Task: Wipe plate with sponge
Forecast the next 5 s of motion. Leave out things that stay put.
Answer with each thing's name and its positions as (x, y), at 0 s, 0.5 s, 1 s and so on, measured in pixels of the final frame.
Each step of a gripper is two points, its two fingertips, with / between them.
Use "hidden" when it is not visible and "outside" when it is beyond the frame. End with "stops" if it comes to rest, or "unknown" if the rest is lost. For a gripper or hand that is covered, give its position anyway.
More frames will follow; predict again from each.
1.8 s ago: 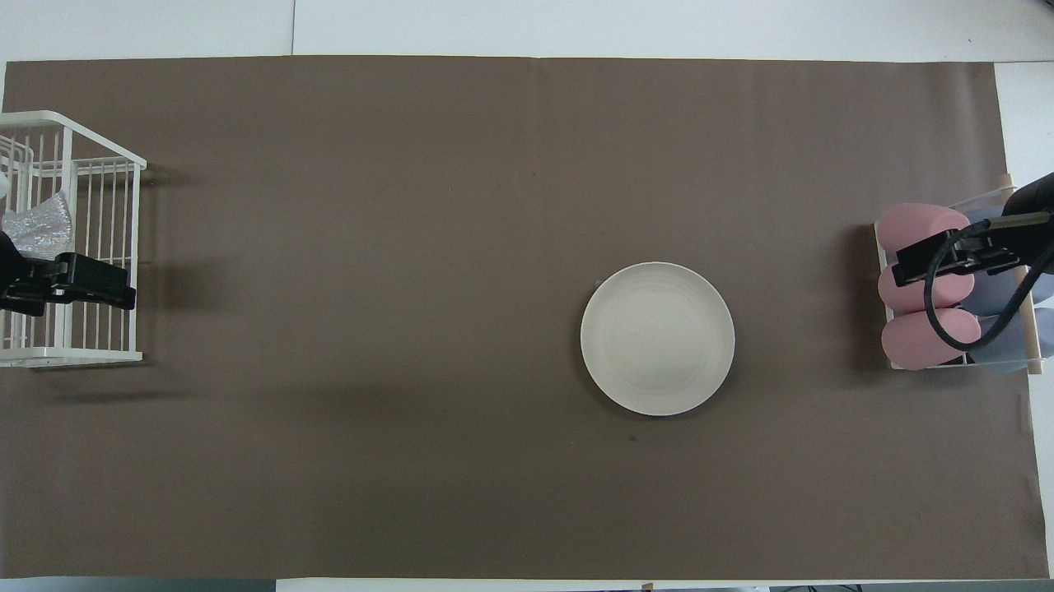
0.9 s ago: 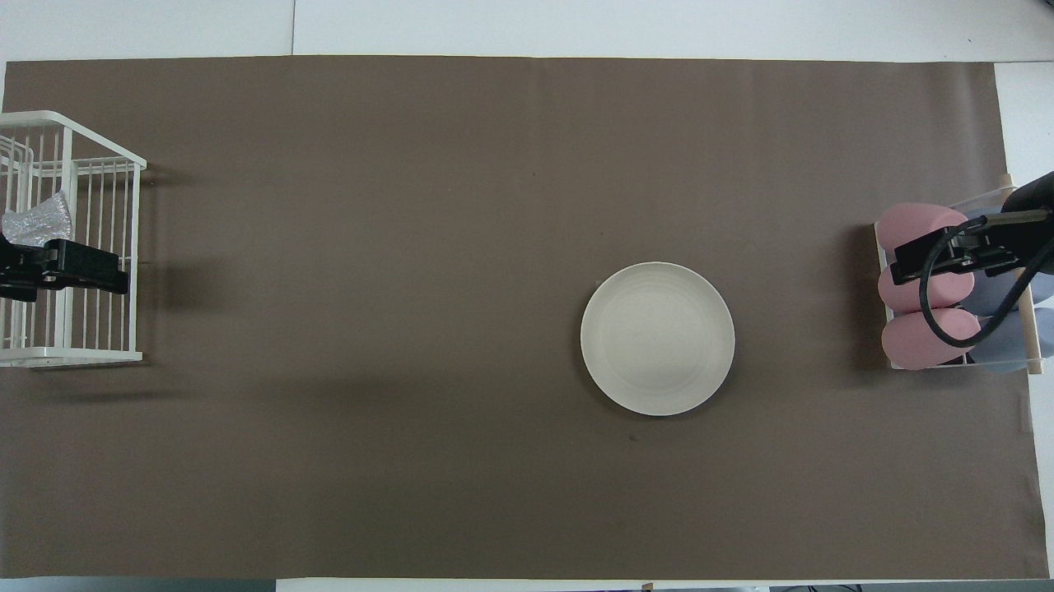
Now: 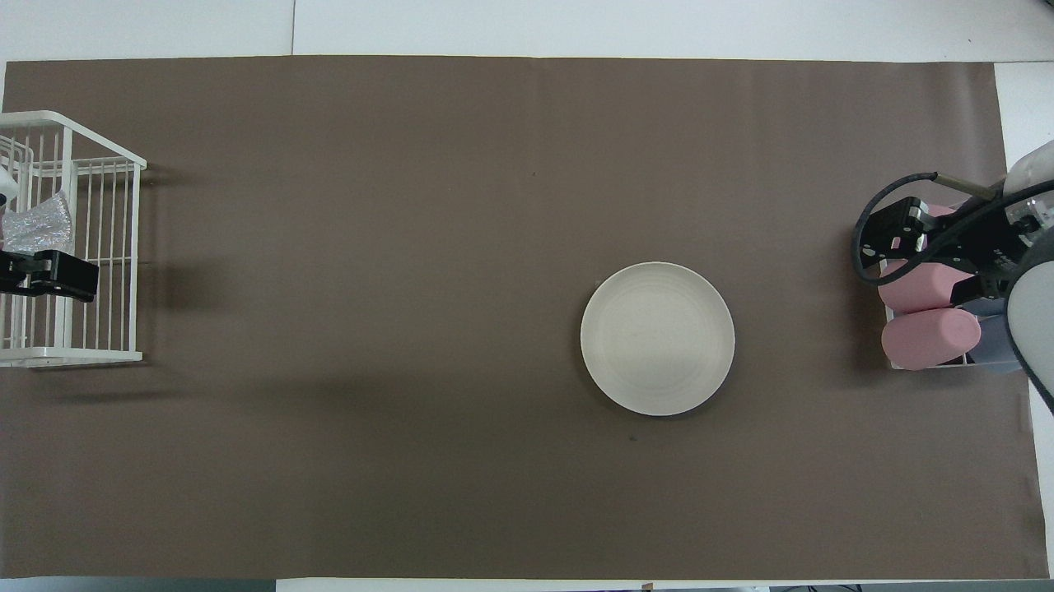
silver mesh sponge: (33, 229) hidden hidden hidden hidden hidden (73, 261) (111, 264) (209, 292) (273, 311) (359, 344)
robot's left gripper: (72, 286)/outside (88, 243)/outside (95, 228)/(6, 208) (97, 227)/(10, 209) (50, 213)/(37, 211) (21, 195)/(16, 195) (57, 219)/(53, 221) (118, 233)/(116, 236) (207, 264)/(207, 267) (282, 291)/(283, 294) (349, 315)/(350, 317)
robot's right gripper: (944, 299)/(859, 260) (913, 318)/(830, 274) (832, 328)/(772, 259) (750, 347)/(705, 268) (615, 352)/(583, 268) (534, 364)/(516, 277) (495, 375)/(480, 287) (491, 379)/(476, 290) (472, 379)/(462, 289) (412, 360)/(403, 269) (385, 390)/(376, 300)

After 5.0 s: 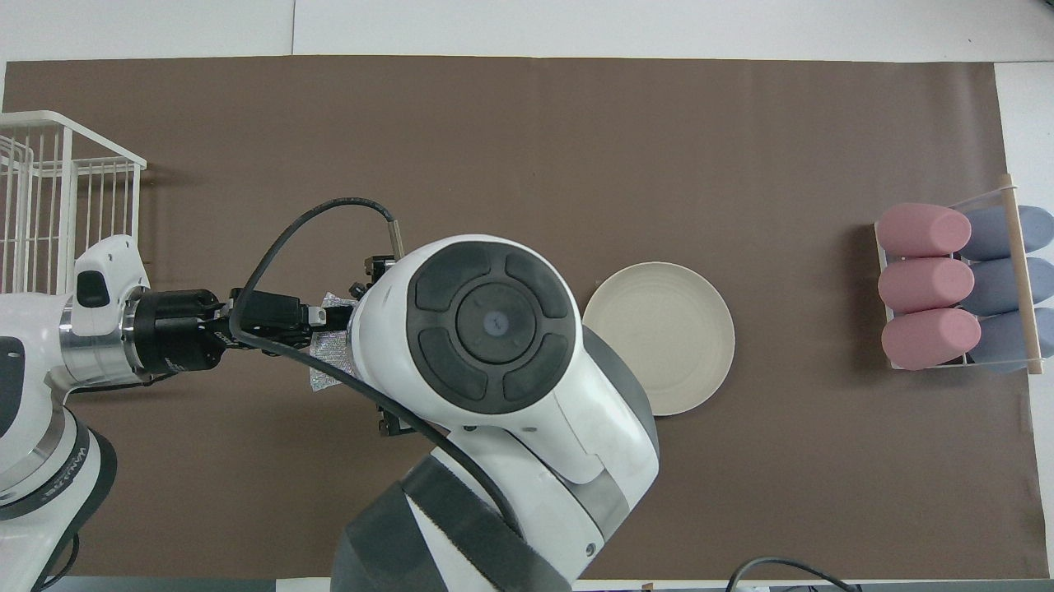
silver mesh sponge: (359, 344) (364, 344) (366, 344) (366, 344) (366, 345) (378, 338) (449, 300) (544, 320) (591, 350) (616, 356) (644, 351)
robot's left gripper: (349, 316)/(349, 317) (352, 319)/(353, 320) (350, 317)/(350, 319) (350, 319)/(350, 320) (351, 323)/(353, 326) (332, 312)/(347, 336) (327, 311)/(344, 338) (330, 315)/(343, 342) (335, 339)/(312, 361) (319, 345)/(269, 362) (309, 342)/(257, 358)
robot's right gripper: (385, 389)/(377, 299) (390, 412)/(381, 324) (390, 407)/(381, 320) (386, 379)/(382, 327) (385, 351)/(384, 341) (389, 347)/(388, 339) (478, 299)/(477, 291) (566, 317)/(564, 310) (610, 343)/(607, 337) (634, 348)/(631, 342) (665, 339)/(662, 334)

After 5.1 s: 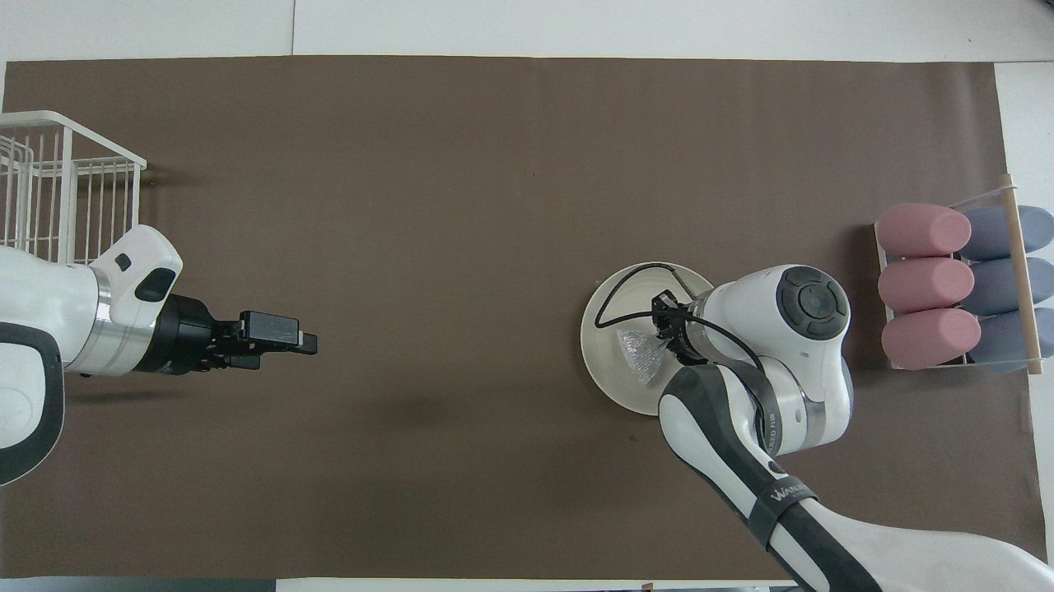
silver mesh sponge: (647, 350) (671, 344) (615, 364) (654, 345) (664, 342) (614, 366) (611, 357) (540, 357) (528, 379) (498, 375) (496, 375)
robot's left gripper: (309, 341)/(257, 357) (309, 340)/(256, 355) (308, 340)/(256, 355) (308, 339)/(255, 355) (306, 326)/(257, 348) (300, 304)/(255, 333) (296, 299)/(252, 330) (294, 265)/(272, 308) (318, 274)/(317, 311) (387, 313)/(385, 343) (445, 354)/(434, 371)
robot's right gripper: (668, 337)/(665, 333) (688, 331)/(684, 326) (619, 355)/(616, 350) (664, 332)/(661, 328) (675, 328)/(671, 324) (624, 352)/(621, 347) (610, 329)/(606, 324) (550, 355)/(548, 347) (537, 376)/(536, 367) (514, 374)/(513, 365) (512, 376)/(511, 367)

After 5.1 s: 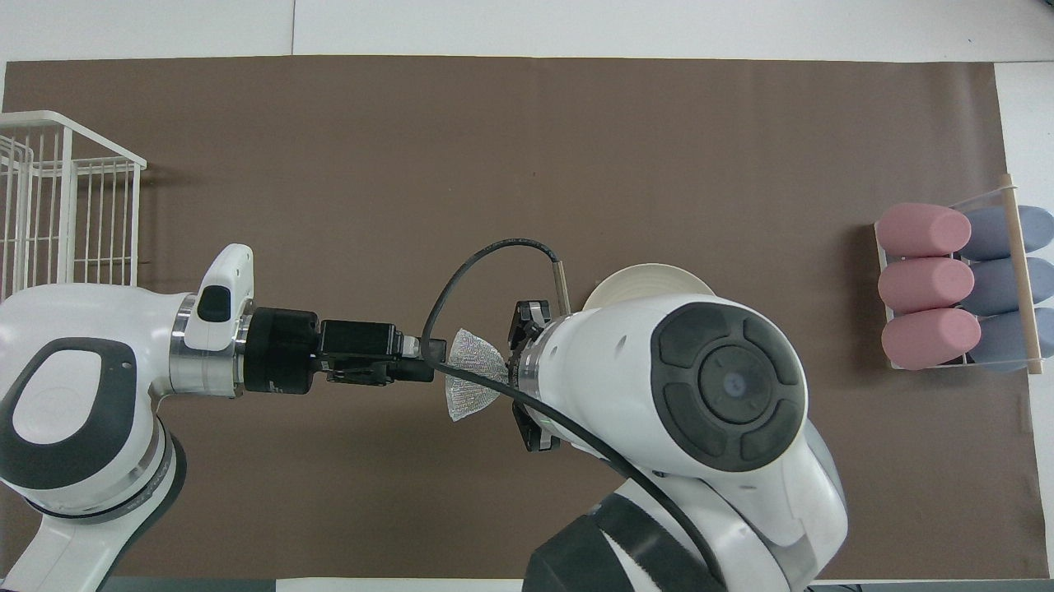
silver mesh sponge: (496, 375) (496, 375) (495, 377) (492, 377) (476, 381) (416, 379) (377, 375) (300, 377) (216, 391) hidden (8, 296)
robot's left gripper: (449, 357)/(437, 374) (473, 373)/(465, 379) (477, 376)/(476, 376) (475, 375)/(474, 376) (455, 384)/(454, 384) (404, 385)/(402, 385) (338, 364)/(334, 365) (271, 368)/(267, 369) (199, 385)/(194, 386) (139, 385)/(133, 385) (44, 331)/(38, 330)
robot's right gripper: (512, 376)/(511, 367) (512, 376)/(511, 367) (511, 376)/(510, 365) (528, 406)/(503, 334) (626, 361)/(562, 308) (763, 278)/(691, 255) (866, 264)/(794, 263) (893, 237)/(815, 248) (939, 274)/(859, 284) (972, 265)/(887, 276) (1001, 260)/(915, 272)

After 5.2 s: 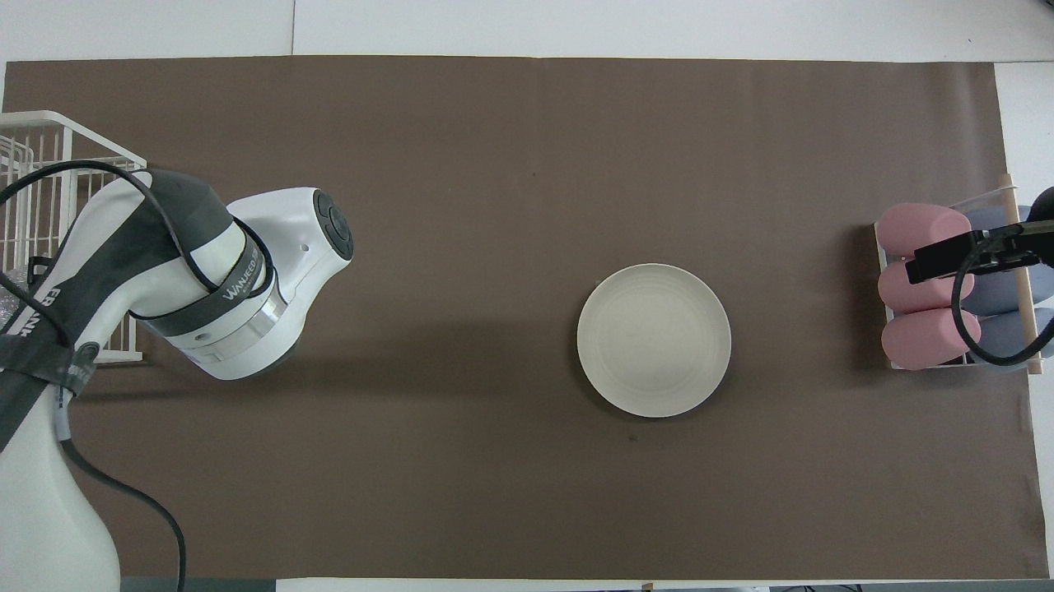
silver mesh sponge: (8, 296) hidden hidden hidden hidden hidden (40, 233) (33, 225) stops
robot's left gripper: (25, 305)/(20, 304) (20, 235)/(15, 234) (36, 233)/(32, 232) (52, 237)/(47, 237) (89, 236)/(22, 232) (97, 235)/(18, 230) (90, 235)/outside (75, 253)/outside (96, 289)/outside (126, 277)/(40, 297) (126, 280)/(36, 299)

